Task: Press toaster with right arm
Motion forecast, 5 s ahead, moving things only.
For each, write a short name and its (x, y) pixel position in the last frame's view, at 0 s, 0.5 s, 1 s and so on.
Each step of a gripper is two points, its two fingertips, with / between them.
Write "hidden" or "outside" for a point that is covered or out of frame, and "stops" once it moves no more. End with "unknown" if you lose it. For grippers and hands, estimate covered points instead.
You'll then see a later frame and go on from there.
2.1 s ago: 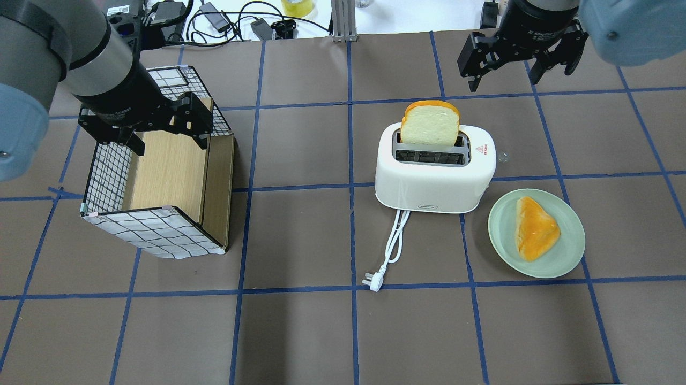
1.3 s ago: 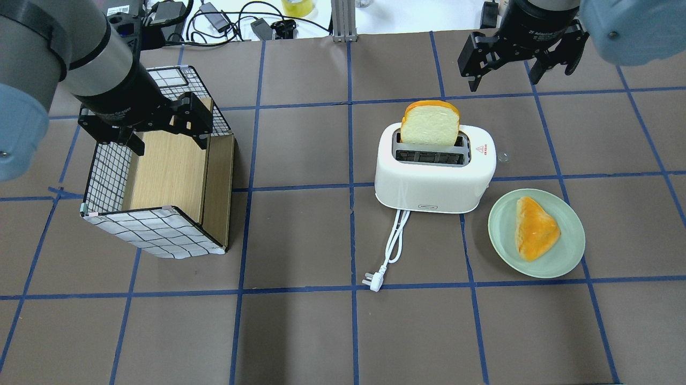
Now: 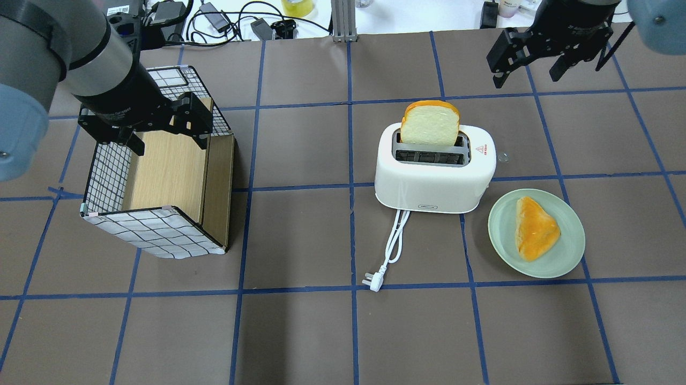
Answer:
robot's right gripper: (498, 83)/(551, 76) (528, 91)/(565, 89) (536, 107)/(544, 107) (543, 114)/(543, 114) (533, 125)/(533, 125) (523, 129)/(523, 129) (515, 133)/(515, 133) (512, 150)/(512, 150) (507, 155)/(507, 155) (507, 149)/(507, 149) (501, 153)/(501, 153)

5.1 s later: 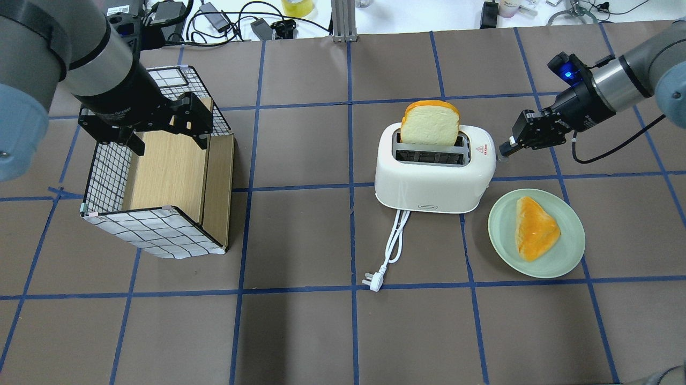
slice of bread: (430, 126) (430, 129) (430, 135) (430, 140) (429, 144) (430, 148) (432, 146) (429, 128) stops
robot's right gripper: (500, 154)/(501, 154) (500, 157)/(500, 157) (500, 158)/(500, 159) (499, 161)/(499, 161) (497, 163)/(497, 163) (497, 162)/(497, 162) (502, 159)/(503, 160) (522, 144)/(522, 144) (564, 124)/(567, 125) (586, 99)/(597, 101) (551, 83)/(607, 84)

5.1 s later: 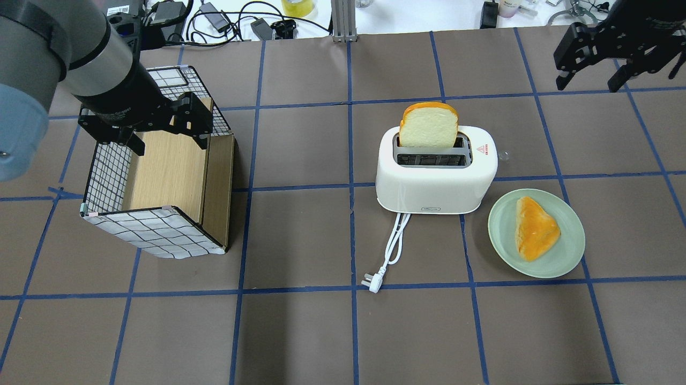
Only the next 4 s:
robot's right gripper: (547, 82)/(607, 82) (495, 77)/(554, 77) (468, 78)/(523, 79) (474, 81)/(530, 80) (482, 102)/(539, 101) (484, 115)/(541, 111) (484, 106)/(540, 102) (475, 107)/(530, 104) (475, 95)/(532, 94)

